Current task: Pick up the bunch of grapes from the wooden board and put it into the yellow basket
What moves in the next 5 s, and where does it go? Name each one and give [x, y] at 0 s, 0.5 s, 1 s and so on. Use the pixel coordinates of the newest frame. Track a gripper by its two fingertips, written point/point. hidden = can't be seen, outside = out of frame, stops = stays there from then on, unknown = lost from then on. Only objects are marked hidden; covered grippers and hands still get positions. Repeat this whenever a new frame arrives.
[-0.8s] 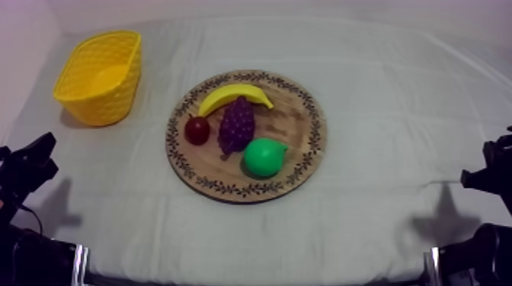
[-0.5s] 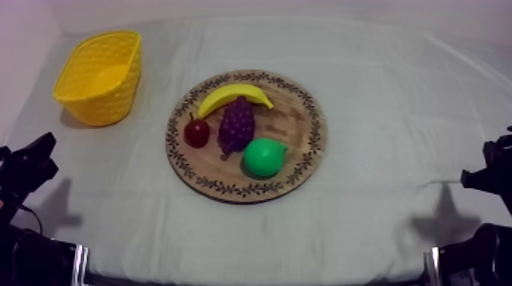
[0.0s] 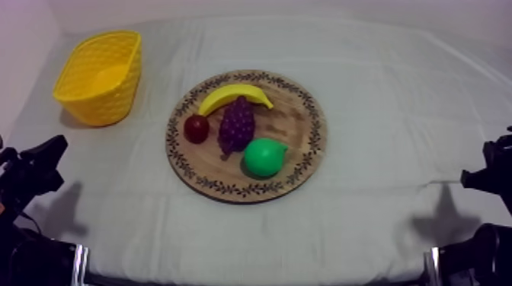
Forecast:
robot's left gripper: [65, 146]/[65, 146] [79, 153]/[79, 153] [86, 96]/[86, 96] [149, 61]/[149, 61] [234, 67]/[234, 67] [231, 76]/[266, 79] [214, 80]/[273, 88] [207, 96]/[263, 106] [212, 107]/[265, 119] [213, 114]/[264, 127] [218, 123]/[256, 133]

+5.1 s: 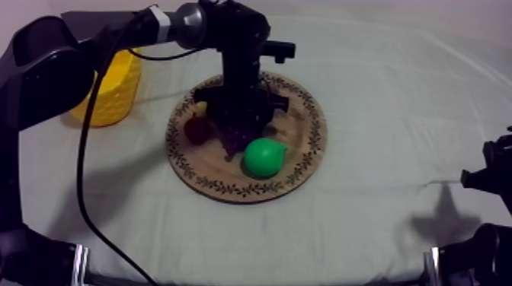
purple bunch of grapes: [238, 128] [241, 113] [237, 82] [207, 50] [131, 27] [79, 28] [90, 51] [103, 67] [112, 81] [110, 87] [112, 85]
robot's left gripper: [220, 123]/[255, 133] [223, 112]/[258, 122] [221, 75]/[261, 85] [192, 48]/[232, 54] [116, 33]/[151, 31] [65, 34]/[96, 28] [78, 59]/[108, 54] [85, 75]/[119, 70] [80, 73]/[122, 67] [72, 54]/[96, 49] [54, 73]/[68, 71]

